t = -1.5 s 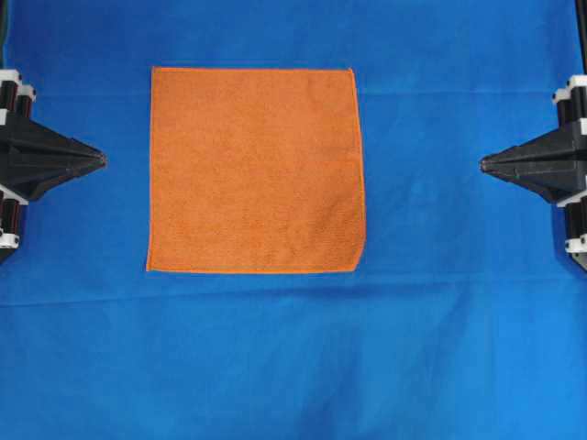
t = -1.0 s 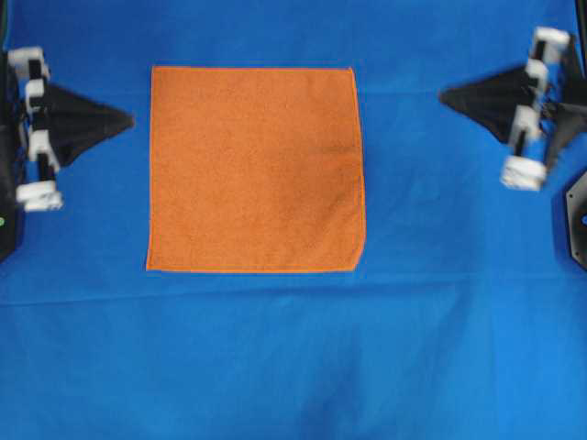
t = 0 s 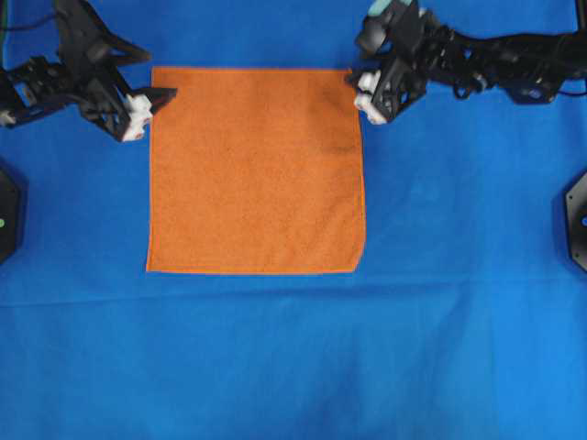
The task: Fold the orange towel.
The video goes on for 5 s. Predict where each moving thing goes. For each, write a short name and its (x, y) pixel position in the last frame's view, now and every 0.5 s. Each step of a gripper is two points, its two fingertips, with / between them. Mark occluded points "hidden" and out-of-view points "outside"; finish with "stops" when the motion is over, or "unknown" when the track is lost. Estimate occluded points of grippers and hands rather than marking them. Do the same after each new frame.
orange towel: (256, 170) (257, 166) (258, 162) (259, 158) (260, 168) (257, 203) (257, 214) stops
robot's left gripper: (150, 53)/(179, 95) (163, 67)/(175, 82) (170, 71)/(172, 74) (176, 62)/(178, 65) (172, 101)/(174, 104) (161, 188)/(161, 192) (163, 239)/(163, 243) (173, 223)/(172, 260) (170, 202)/(168, 243) (167, 166)/(172, 205) (166, 157)/(173, 193)
robot's right gripper: (340, 85)/(365, 47) (337, 84)/(358, 52) (345, 75)/(353, 62) (349, 64)/(358, 51) (346, 88)/(354, 74) (358, 175)/(362, 159) (358, 219)/(361, 203) (355, 236)/(362, 203) (353, 242)/(359, 190) (350, 182)/(366, 137) (344, 183)/(360, 140)

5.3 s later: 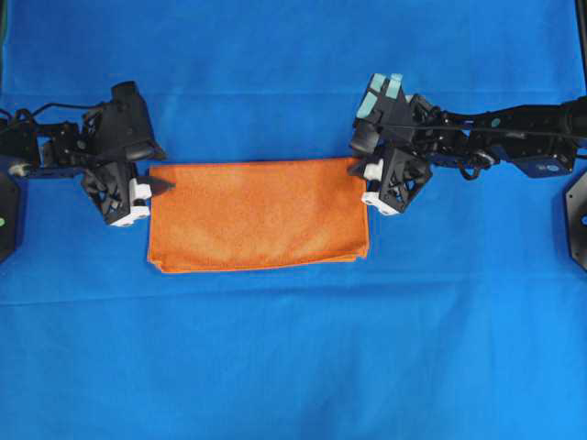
orange towel: (258, 215) (256, 210) (259, 192) (265, 172) (292, 170) (324, 153) (363, 138) (398, 149) (375, 157) (354, 159) (349, 157)
robot's left gripper: (166, 158)/(173, 187) (172, 170)/(173, 174) (166, 152)/(167, 156) (163, 153)/(164, 158) (194, 202)/(194, 207) (304, 225)/(303, 230) (376, 233)/(375, 238) (437, 241)/(437, 246) (363, 243)/(363, 248) (327, 242)/(327, 247) (332, 214)/(329, 270)
robot's right gripper: (345, 178)/(357, 145) (347, 171)/(353, 155) (352, 158)/(357, 142) (364, 144)/(369, 126) (371, 104)/(378, 87) (358, 32)/(367, 15) (356, 18)/(365, 1) (407, 28)/(417, 11) (349, 46)/(357, 29) (317, 54)/(324, 37) (309, 70)/(324, 24)

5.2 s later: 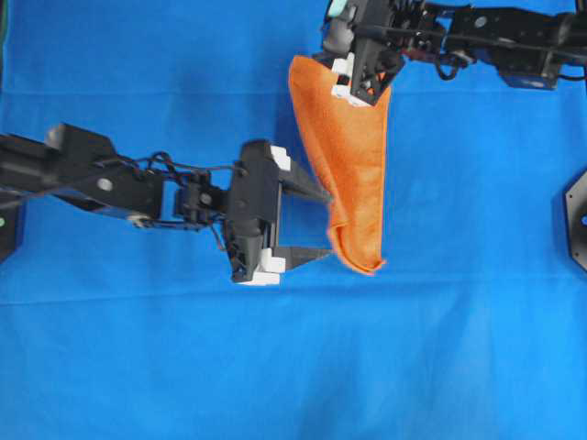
orange towel: (348, 157) (330, 166) (330, 166) (330, 166) (330, 166) (330, 166) (329, 165) (328, 164) (331, 153) (331, 172) (329, 199)
robot's left gripper: (334, 198)/(331, 256) (291, 132)/(292, 194) (237, 108)/(243, 168) (226, 111)/(233, 170) (262, 85)/(273, 141) (298, 45)/(316, 91) (302, 56)/(312, 78) (304, 67)/(305, 71) (305, 55)/(307, 60) (302, 91)/(303, 96) (290, 200)/(290, 205)
robot's right gripper: (309, 65)/(324, 16) (353, 86)/(368, 33) (417, 150)/(429, 96) (423, 166)/(432, 112) (408, 120)/(427, 73) (372, 89)/(395, 50) (372, 93)/(390, 63) (372, 83)/(380, 68) (377, 60)/(385, 44) (378, 93)/(385, 77) (381, 181)/(385, 163)

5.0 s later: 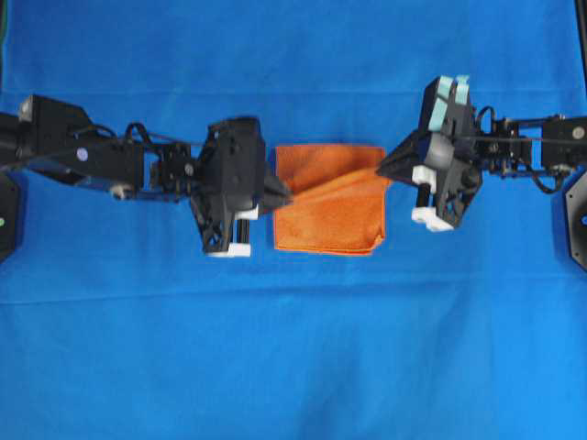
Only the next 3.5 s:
robot's left gripper: (290, 198)/(290, 204) (289, 219)/(289, 225) (288, 216)/(288, 238) (274, 193)/(271, 242) (214, 176)/(211, 229) (129, 165)/(125, 220) (101, 165)/(96, 220) (101, 165)/(96, 220)
robot's right gripper: (381, 179)/(385, 161) (378, 210)/(381, 193) (369, 243)/(378, 192) (382, 231)/(389, 178) (442, 209)/(446, 148) (486, 208)/(489, 149) (484, 212)/(486, 155) (484, 212)/(486, 154)

